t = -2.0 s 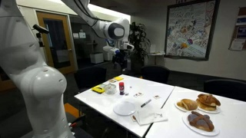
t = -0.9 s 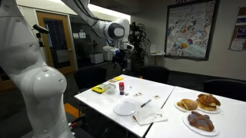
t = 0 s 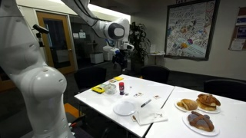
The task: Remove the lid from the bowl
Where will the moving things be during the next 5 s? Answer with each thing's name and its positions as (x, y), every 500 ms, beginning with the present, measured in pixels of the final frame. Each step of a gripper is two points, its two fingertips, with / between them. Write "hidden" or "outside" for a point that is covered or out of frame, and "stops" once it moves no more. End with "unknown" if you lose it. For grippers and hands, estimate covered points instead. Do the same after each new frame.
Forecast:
gripper: (123, 73)/(116, 69) (123, 74)/(115, 71) (115, 70)/(106, 68) (114, 71)/(106, 70) (114, 71)/(105, 70) (115, 77)/(106, 75) (113, 80)/(105, 79) (115, 81)/(107, 80) (115, 81)/(106, 81) (113, 83)/(106, 82) (111, 84)/(108, 83)

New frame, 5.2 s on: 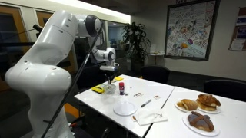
clear round lid: (110, 87) (110, 87) (115, 85) (119, 83) (124, 83) (127, 85) (129, 87) (129, 89) stops
gripper: (110, 84)/(109, 83) (111, 83)/(109, 83) (116, 81)/(114, 81) (119, 79)/(118, 79) (124, 79)/(123, 79) (128, 83)/(127, 82) (129, 83)/(127, 83) (130, 84)/(128, 83) (132, 83)/(125, 82) (129, 79)/(122, 78) (120, 78)/(112, 77)

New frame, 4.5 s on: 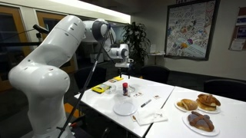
small wrapped candy: (111, 91) (111, 91) (111, 91) (111, 91) (111, 91) (111, 91) (111, 91) (111, 91) (111, 88) (106, 87) (103, 89)
gripper: (129, 78)/(121, 78) (119, 78)/(111, 77) (114, 83)/(106, 82) (115, 86)/(107, 85) (115, 87)/(107, 87) (115, 88)/(107, 88) (114, 90)/(109, 90) (112, 90)/(111, 90) (112, 86)/(112, 86) (107, 84)/(107, 84) (102, 87)/(102, 87)

